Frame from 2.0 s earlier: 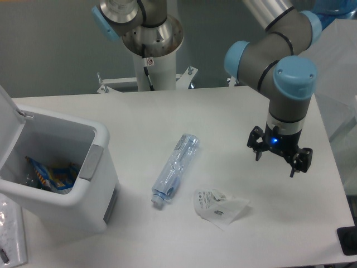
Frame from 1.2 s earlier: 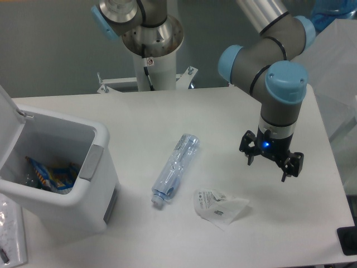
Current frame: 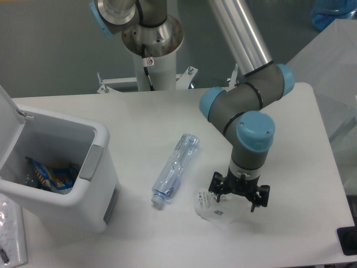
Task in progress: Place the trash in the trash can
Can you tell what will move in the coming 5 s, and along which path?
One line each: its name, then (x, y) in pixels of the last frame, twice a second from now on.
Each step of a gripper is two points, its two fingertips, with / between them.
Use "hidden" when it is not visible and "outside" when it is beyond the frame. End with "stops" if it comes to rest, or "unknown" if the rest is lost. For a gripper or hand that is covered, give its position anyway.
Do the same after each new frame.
white plastic wrapper: (220, 208) (222, 210) (222, 214) (222, 220) (223, 225) (201, 226) (129, 210) (57, 180) (47, 172) (70, 180) (71, 180)
gripper: (253, 209)/(221, 200) (245, 209)/(215, 201) (231, 207)/(229, 207) (231, 208)/(231, 208) (236, 225)/(236, 225) (221, 229)/(221, 229) (142, 209)/(142, 209) (74, 181)/(73, 181) (57, 180)/(23, 166) (91, 183)/(43, 166) (185, 210)/(143, 202)

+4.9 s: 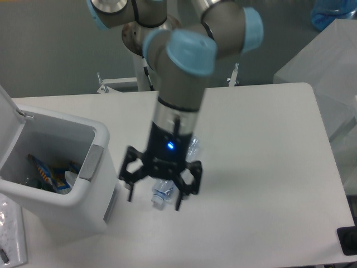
clear plastic bottle: (176, 169) (176, 169) (176, 169) (176, 169) (176, 169) (176, 169) (178, 173) (179, 177) (184, 192) (181, 201) (142, 175)
gripper: (179, 206)/(136, 198) (191, 220)/(152, 213) (185, 209)/(152, 199) (168, 211)/(138, 199) (167, 206)/(140, 193) (168, 205)/(146, 194) (159, 203)/(156, 201) (161, 212)/(158, 210) (170, 231)/(167, 230) (182, 247)/(178, 246) (123, 192)/(116, 188)

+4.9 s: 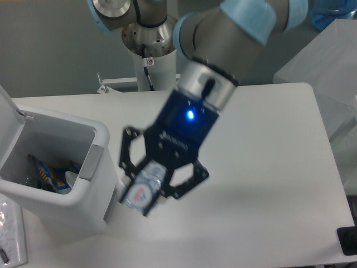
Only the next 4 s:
clear plastic bottle: (153, 177) (105, 166) (57, 155) (44, 162) hidden (83, 164) stops
gripper: (135, 208)/(128, 204) (71, 173)/(64, 168) outside outside (14, 177)/outside (102, 191)/(66, 153) (237, 197)/(199, 173) (287, 191)/(248, 180) (292, 190)/(255, 179)

